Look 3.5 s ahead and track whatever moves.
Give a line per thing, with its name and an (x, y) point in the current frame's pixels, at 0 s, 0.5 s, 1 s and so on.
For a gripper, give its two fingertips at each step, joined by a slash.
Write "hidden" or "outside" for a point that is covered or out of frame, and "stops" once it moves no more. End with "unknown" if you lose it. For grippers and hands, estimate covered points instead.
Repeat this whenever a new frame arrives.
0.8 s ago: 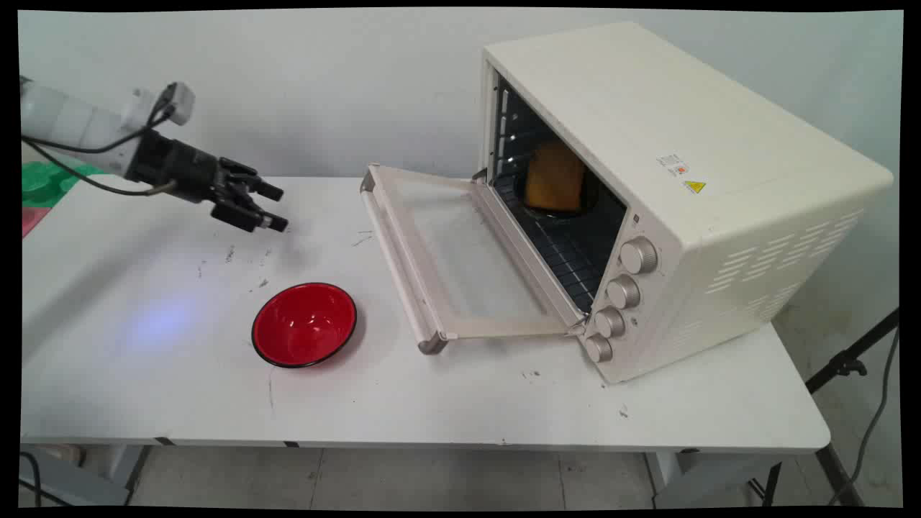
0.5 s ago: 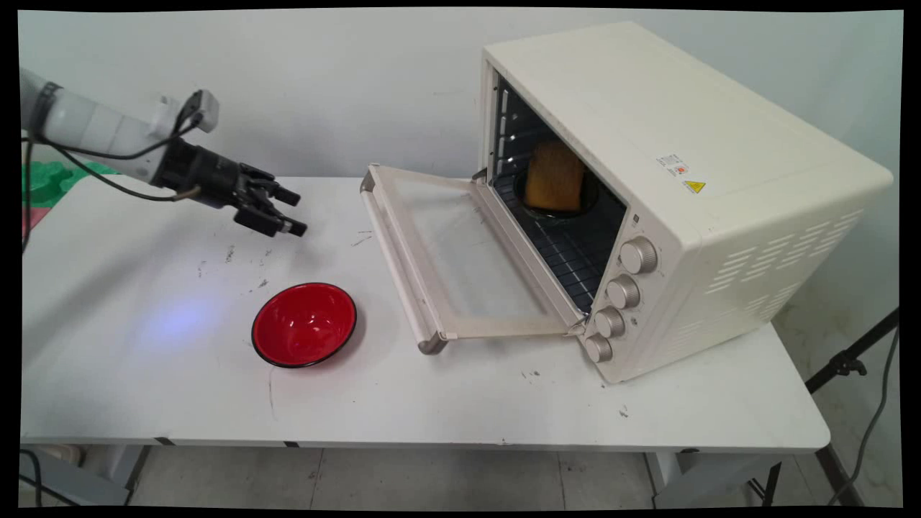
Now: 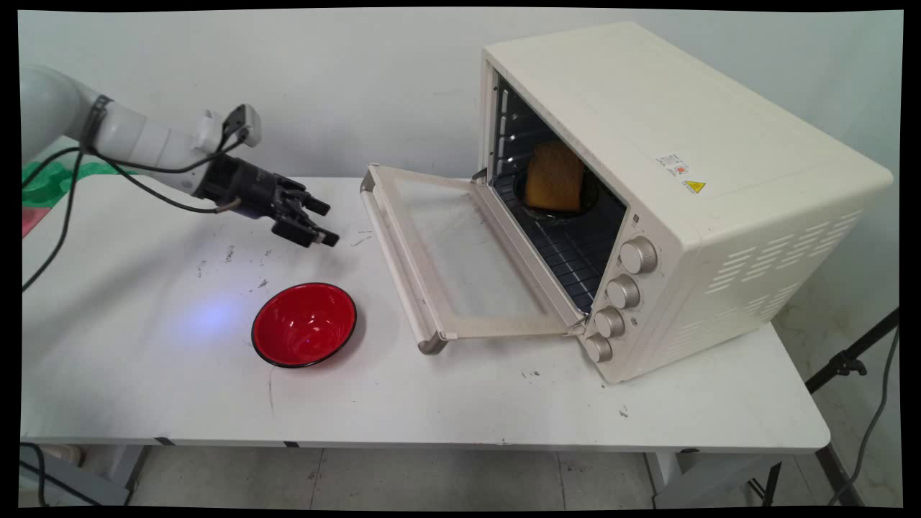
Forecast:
glass oven door: (463, 253) (463, 253) (464, 252) (464, 251) (468, 247) (481, 233) (494, 219) (502, 210)
black robot gripper: (328, 210)/(335, 240) (358, 228)/(359, 240) (377, 235)/(375, 241) (389, 236)/(388, 241) (403, 229)/(402, 235) (421, 205)/(420, 211) (439, 180)/(437, 186) (450, 164)/(449, 170)

